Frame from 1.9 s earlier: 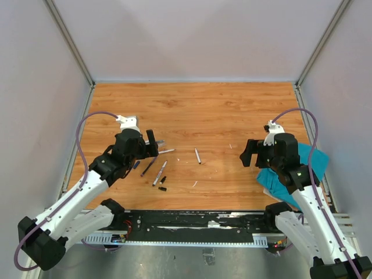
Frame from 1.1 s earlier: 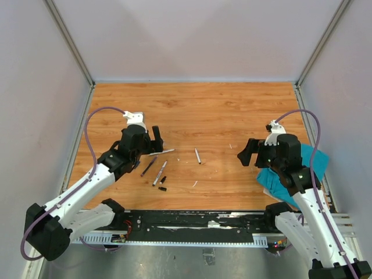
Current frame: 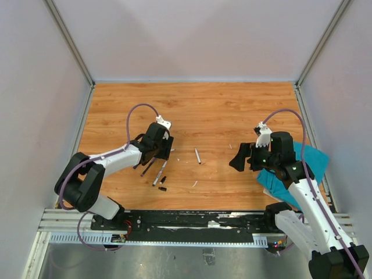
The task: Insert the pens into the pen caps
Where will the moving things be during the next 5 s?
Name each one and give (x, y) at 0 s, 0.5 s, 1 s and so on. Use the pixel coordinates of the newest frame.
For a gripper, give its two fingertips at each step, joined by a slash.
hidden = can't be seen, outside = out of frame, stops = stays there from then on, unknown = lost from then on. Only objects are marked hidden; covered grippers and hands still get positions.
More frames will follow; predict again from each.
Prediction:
white pen with yellow end: (162, 152) (162, 152) (162, 152) (164, 154) (177, 154) (182, 154) (183, 154) (182, 153) (182, 151) (186, 141) (193, 149)
purple pen: (149, 166) (149, 166) (149, 166) (152, 169) (156, 173) (159, 175) stops
robot's left gripper: (157, 150)/(168, 153) (161, 147)/(169, 150) (163, 149)/(169, 152) (168, 148)/(171, 150) (182, 147)/(183, 148) (187, 146)/(192, 150) (179, 151)/(185, 155) (179, 155)/(181, 156) (179, 153)/(180, 154) (183, 143)/(185, 144) (189, 152)/(190, 152)
robot's right gripper: (230, 163)/(247, 161) (229, 164)/(244, 162) (228, 165)/(243, 163) (227, 166)/(243, 163) (227, 166)/(243, 164) (227, 166)/(242, 164) (227, 167)/(242, 165) (227, 168)/(242, 166) (227, 167)/(242, 165) (234, 158)/(252, 156) (221, 155)/(236, 155)

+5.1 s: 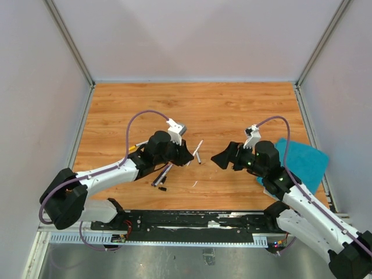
white pen with yellow end: (195, 153) (197, 160) (199, 160) (199, 160) (202, 159) (203, 159) (203, 159) (205, 159) (215, 162) (221, 166) (222, 169)
robot's left gripper: (193, 157)/(193, 157) (195, 164)/(196, 164) (197, 164)/(198, 164) (197, 164)/(199, 165) (200, 169)/(201, 169) (201, 169)/(201, 170) (201, 169)/(202, 169) (200, 169)/(202, 169) (185, 153)/(197, 156) (133, 140)/(146, 135) (116, 150)/(129, 142)
robot's right gripper: (213, 157)/(226, 157) (205, 152)/(213, 155) (198, 154)/(203, 156) (197, 155)/(198, 155) (201, 154)/(201, 154) (199, 155)/(204, 156) (198, 162)/(201, 163) (199, 162)/(199, 162) (212, 162)/(213, 162) (221, 170)/(222, 169) (219, 173)/(221, 172)

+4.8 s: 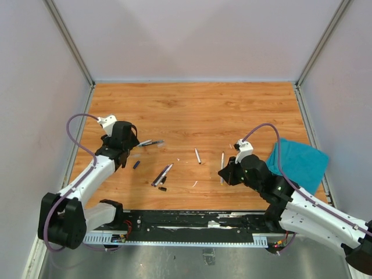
robot's left gripper: (119, 146)/(132, 139) (116, 149)/(129, 142) (122, 148)/(133, 142) (123, 148)/(134, 142) (124, 151)/(134, 145) (123, 153)/(134, 148) (122, 153)/(133, 148) (124, 147)/(133, 145) (123, 149)/(133, 146) (124, 150)/(132, 147) (126, 148)/(134, 146)

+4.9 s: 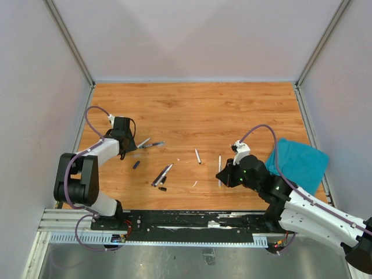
white pen with yellow end: (220, 171) (233, 163) (246, 160) (254, 162) (246, 162) (226, 162) (233, 162) (250, 164) (254, 166) stops
robot's left gripper: (124, 150)/(132, 148) (164, 148)/(172, 148) (196, 181)/(203, 184) (195, 180)/(206, 185) (195, 171)/(207, 177) (202, 169)/(211, 177) (195, 179)/(204, 182) (196, 175)/(203, 185) (200, 178)/(204, 188) (200, 180)/(202, 185) (202, 180)/(202, 182)
robot's right gripper: (218, 175)/(219, 174) (226, 167)/(227, 166) (246, 162)/(247, 162) (251, 165)/(253, 165) (243, 164)/(244, 164) (217, 164)/(218, 164) (232, 163)/(233, 162) (246, 167)/(247, 167) (251, 169)/(252, 169) stops

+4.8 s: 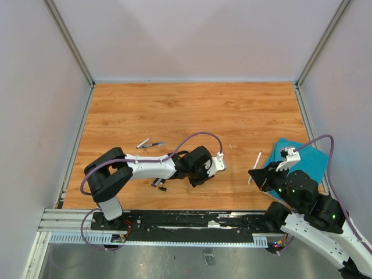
white pen with yellow end: (255, 167) (252, 167) (249, 167) (249, 167) (249, 167) (249, 167) (244, 167) (236, 168) (232, 169) (226, 172) (221, 173)
yellow pen cap: hidden hidden hidden hidden hidden hidden hidden hidden hidden (197, 169) (196, 160)
robot's left gripper: (202, 180)/(203, 183) (201, 179)/(202, 181) (190, 176)/(191, 177) (189, 176)/(192, 178) (189, 176)/(192, 178) (190, 176)/(192, 177) (191, 176)/(193, 177) (199, 176)/(201, 177) (200, 172)/(201, 173) (198, 165)/(199, 166) (196, 155)/(197, 156)
robot's right gripper: (251, 170)/(252, 170) (250, 170)/(251, 170) (245, 170)/(246, 169) (245, 170)/(246, 170) (245, 170)/(246, 170) (245, 170)/(246, 170) (242, 170)/(243, 170) (232, 170)/(234, 170) (229, 171)/(230, 170) (223, 176)/(223, 176) (219, 176)/(220, 175)

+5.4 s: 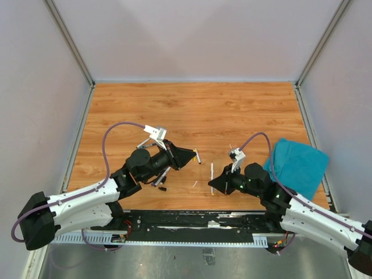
white pen with yellow end: (212, 178) (202, 182) (199, 179) (197, 180) (197, 178) (197, 178) (198, 175) (198, 171) (198, 170) stops
robot's right gripper: (210, 182)/(210, 182) (200, 185)/(200, 185) (196, 184)/(196, 183) (194, 184)/(195, 184) (194, 183)/(195, 183) (194, 183)/(195, 182) (196, 179)/(196, 179) (195, 174)/(196, 174) stops

